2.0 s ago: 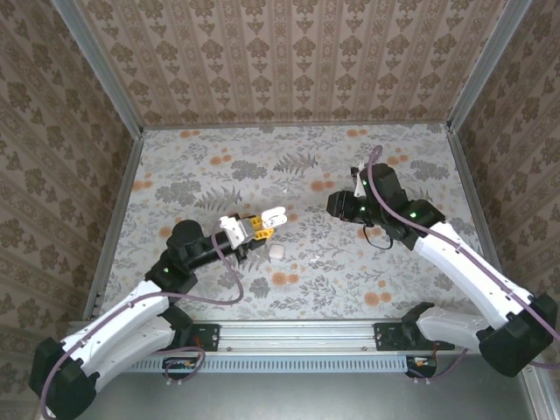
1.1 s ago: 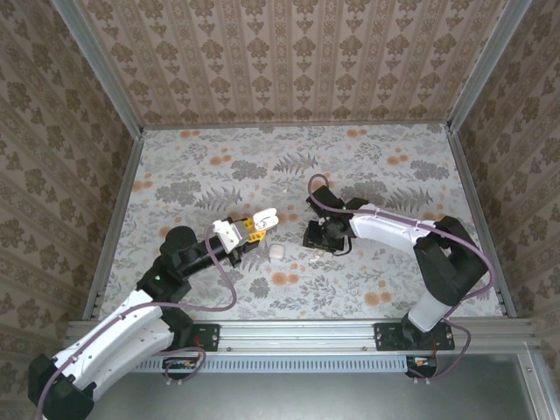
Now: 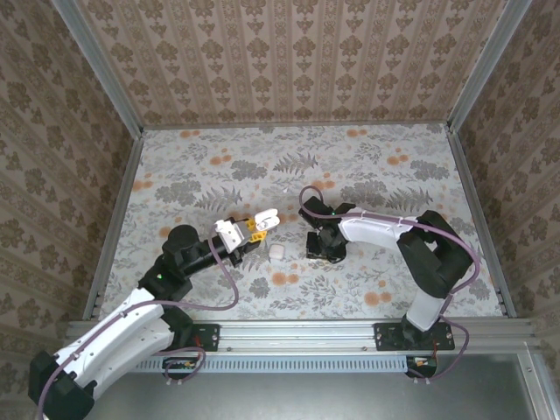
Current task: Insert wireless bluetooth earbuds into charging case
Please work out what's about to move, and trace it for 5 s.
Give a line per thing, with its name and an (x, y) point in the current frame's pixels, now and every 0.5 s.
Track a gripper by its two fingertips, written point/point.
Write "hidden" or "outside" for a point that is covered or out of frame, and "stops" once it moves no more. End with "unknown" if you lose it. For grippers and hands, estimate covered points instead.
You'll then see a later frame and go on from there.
white charging case: (266, 220) (267, 220) (268, 221) (273, 226) (277, 228) (279, 229) (280, 230) (280, 229) hidden hidden (282, 228)
robot's left gripper: (262, 225)/(264, 230) (262, 226)/(265, 230) (263, 227)/(265, 231) (267, 231)/(270, 235) (272, 230)/(274, 235) (275, 233)/(276, 238) (278, 236)/(279, 240) stops
robot's right gripper: (312, 256)/(321, 257) (314, 254)/(319, 255) (318, 241)/(322, 241) (318, 220)/(320, 218) (302, 221)/(304, 219) (294, 221)/(296, 219) (291, 222)/(293, 220) (291, 225)/(293, 223) (291, 229)/(293, 225) (289, 236)/(292, 228) (292, 236)/(300, 219)

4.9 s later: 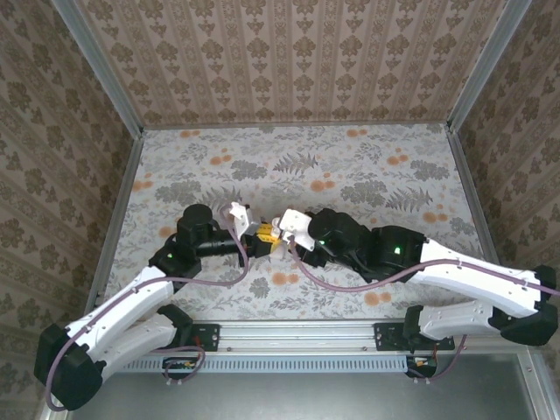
white charging case: (282, 228) (283, 225) (287, 223) (288, 223) (288, 224) (284, 217) (284, 212) (286, 206) (301, 196) (319, 193) (328, 203)
robot's left gripper: (279, 234)/(281, 238) (280, 229)/(281, 233) (283, 227)/(284, 232) (285, 227)/(286, 231) (285, 225)/(286, 229) (281, 220)/(282, 224) (285, 211)/(286, 214) (285, 208)/(286, 211) (280, 205)/(288, 219) (256, 199)/(278, 218) (241, 199)/(266, 213)
robot's right gripper: (291, 238)/(298, 222) (303, 199)/(317, 191) (287, 204)/(293, 205) (287, 208)/(290, 208) (292, 212)/(295, 212) (297, 213)/(305, 210) (293, 210)/(300, 203) (291, 205)/(293, 203) (301, 197)/(303, 196) (343, 194)/(346, 196) (344, 213)/(346, 215)

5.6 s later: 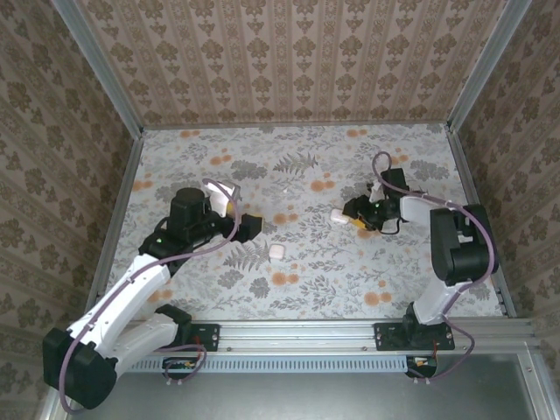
pale pink charging case: (277, 252) (277, 252) (277, 252) hidden hidden hidden (277, 204) (280, 200) (279, 200) (276, 200) (273, 200)
robot's left gripper: (236, 205)/(261, 216) (219, 204)/(245, 210) (205, 217)/(231, 213) (200, 227)/(224, 220) (199, 229)/(224, 221) (211, 214)/(234, 214) (249, 204)/(270, 218) (261, 196)/(279, 208) (272, 193)/(285, 201) (275, 191)/(278, 193) (261, 184)/(263, 186)
robot's right gripper: (343, 213)/(353, 219) (331, 214)/(345, 215) (277, 245)/(290, 233) (271, 256)/(284, 239) (274, 254)/(283, 244) (271, 227)/(283, 226) (268, 197)/(280, 205) (274, 191)/(284, 202) (274, 194)/(284, 204) (274, 189)/(286, 201) (299, 180)/(312, 175)

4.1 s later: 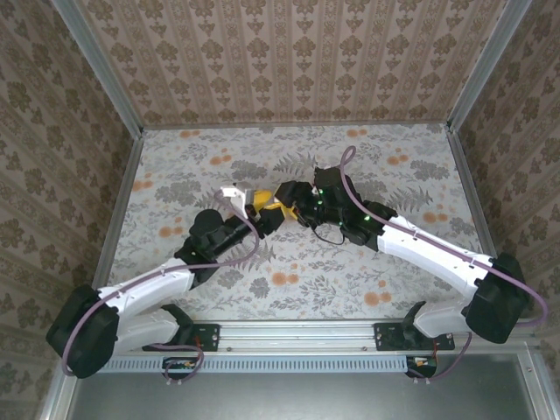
pale pink charging case: (279, 200) (276, 200) (272, 200) (270, 201) (269, 204) (269, 202) (271, 194) (273, 186) (273, 186) (271, 191) (267, 202)
robot's left gripper: (272, 193)/(285, 201) (275, 191)/(278, 193) (261, 184)/(263, 186) (265, 197)/(266, 200) (266, 200)/(266, 203) (266, 199)/(266, 201) (258, 186)/(264, 197) (269, 189)/(271, 197) (270, 185)/(271, 190) (270, 192)/(271, 194) (261, 204)/(262, 206)
robot's right gripper: (274, 194)/(284, 204) (274, 190)/(286, 201) (300, 179)/(312, 174) (284, 207)/(290, 199) (275, 210)/(279, 202) (272, 207)/(273, 205) (274, 200)/(275, 198) (276, 190)/(277, 189) (276, 191)/(277, 189) (280, 193)/(286, 188) (272, 206)/(281, 193)

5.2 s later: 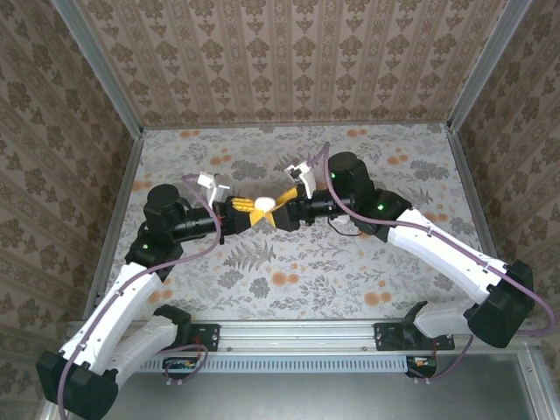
pale pink charging case: (264, 207) (263, 208) (262, 209) (245, 210) (228, 211) (219, 211) (219, 211) (219, 211) (225, 206) (231, 203) (234, 205)
white earbud: (203, 248) (203, 248) (203, 248) hidden hidden hidden hidden hidden hidden hidden (303, 241)
robot's left gripper: (260, 208)/(261, 211) (260, 212)/(261, 215) (257, 213)/(258, 216) (237, 210)/(239, 212) (219, 216)/(222, 218) (215, 217)/(218, 220) (215, 217)/(218, 219) (216, 217)/(218, 219) (221, 214)/(224, 216) (228, 208)/(230, 209) (231, 210)/(233, 212)
robot's right gripper: (266, 215)/(275, 201) (269, 207)/(279, 196) (272, 196)/(282, 188) (274, 187)/(288, 186) (223, 211)/(234, 210) (199, 227)/(212, 222) (196, 225)/(209, 220) (207, 225)/(212, 223) (270, 229)/(273, 228) (295, 238)/(308, 234) (295, 229)/(308, 228)

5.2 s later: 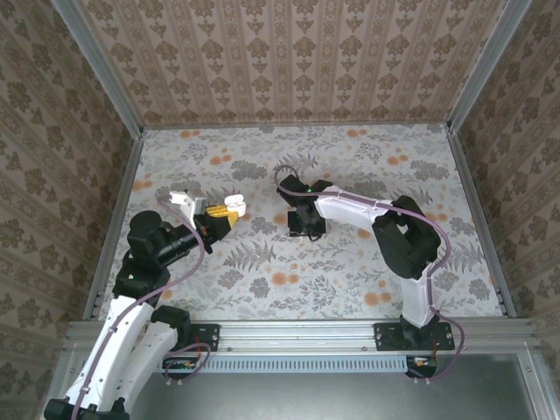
pale pink charging case: (235, 206) (236, 207) (237, 208) (238, 209) (239, 209) (254, 216) stops
white earbud: (303, 241) (303, 241) (309, 241) (315, 241) (321, 241) stops
robot's left gripper: (232, 211)/(234, 212) (233, 212)/(235, 214) (234, 213)/(237, 215) (235, 214)/(237, 216) (236, 214)/(238, 216) (251, 220)/(253, 222) stops
robot's right gripper: (296, 233)/(306, 233) (297, 236)/(303, 236) (301, 237)/(305, 237) (310, 240)/(321, 237) (313, 232)/(321, 233) (311, 231)/(322, 231) (314, 239)/(323, 239) stops

